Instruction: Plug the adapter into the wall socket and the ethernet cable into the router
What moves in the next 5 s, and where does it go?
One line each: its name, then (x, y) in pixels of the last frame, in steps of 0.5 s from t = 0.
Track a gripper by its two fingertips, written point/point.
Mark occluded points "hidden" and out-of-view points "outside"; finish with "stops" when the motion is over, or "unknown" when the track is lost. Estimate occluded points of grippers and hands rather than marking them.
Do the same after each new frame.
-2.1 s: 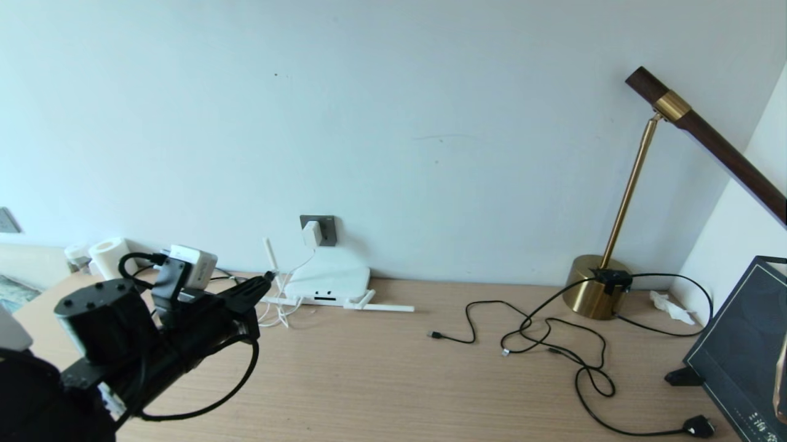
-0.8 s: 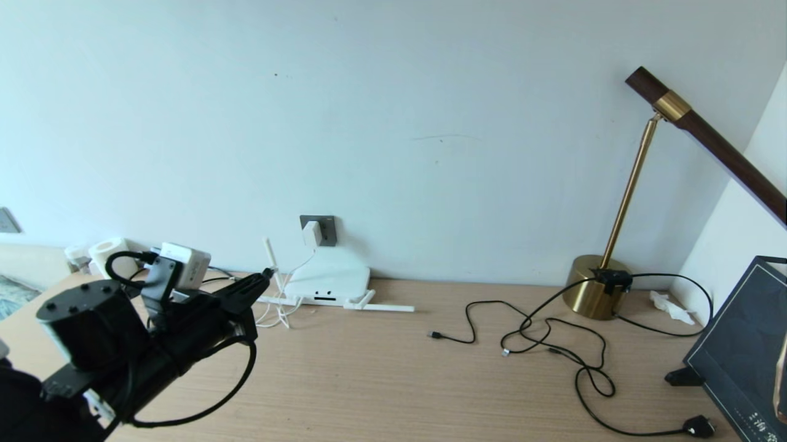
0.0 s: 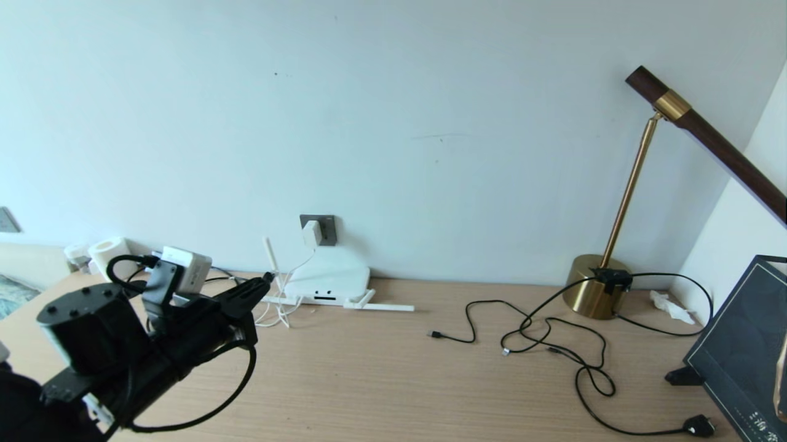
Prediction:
black ethernet cable: (213, 281) (204, 269) (194, 257) (184, 243) (171, 222) (172, 214) (177, 214) stops
white router with antennas: (326, 286) (323, 269) (320, 251) (316, 232) (312, 211) (311, 207) stops
robot's left gripper: (257, 285)/(261, 287) (257, 286)/(262, 288) (256, 272)/(260, 274) (255, 272)/(259, 274) (254, 255)/(258, 257) (257, 226)/(262, 227) (277, 200)/(281, 200) (289, 212)/(292, 212) (294, 220)/(298, 220) stops

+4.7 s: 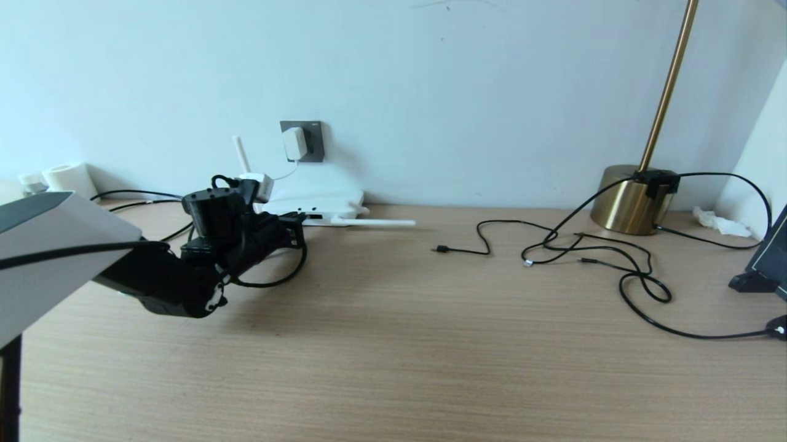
black ethernet cable: (180, 219) (180, 217) (172, 221) (168, 230) (165, 233) (165, 242) (165, 258) (163, 266) (158, 260) (151, 246) (160, 256)
white router with antennas: (311, 206) (312, 201) (312, 207) (312, 207) (312, 207) (314, 216) (317, 236) (320, 250) stops
robot's left gripper: (295, 217)/(298, 218) (293, 210)/(297, 211) (285, 197)/(289, 198) (251, 222)/(254, 223) (243, 228)/(246, 229) (241, 232)/(244, 233) (240, 235)/(242, 235) (245, 232)/(246, 230) (241, 183)/(239, 177) (231, 154)/(229, 146) (241, 180)/(240, 174)

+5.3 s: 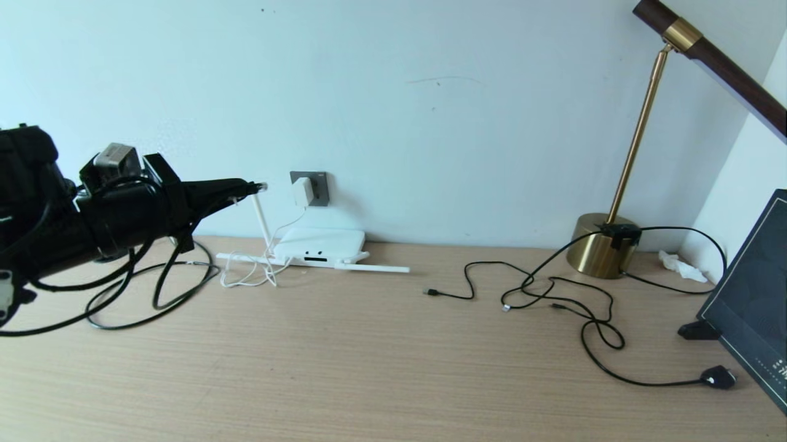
black ethernet cable: (165, 263) (169, 272) (194, 269) (195, 265) (197, 262) (200, 262) (202, 261) stops
robot's left gripper: (244, 195)/(244, 191) (241, 219)/(244, 216) (267, 240)/(270, 238) (280, 252)/(283, 251) (293, 262)/(297, 261) (298, 267)/(301, 267) (294, 265)/(298, 264) (290, 261)/(294, 261) (291, 259)/(294, 259) (292, 254)/(296, 254) (297, 264)/(300, 264)

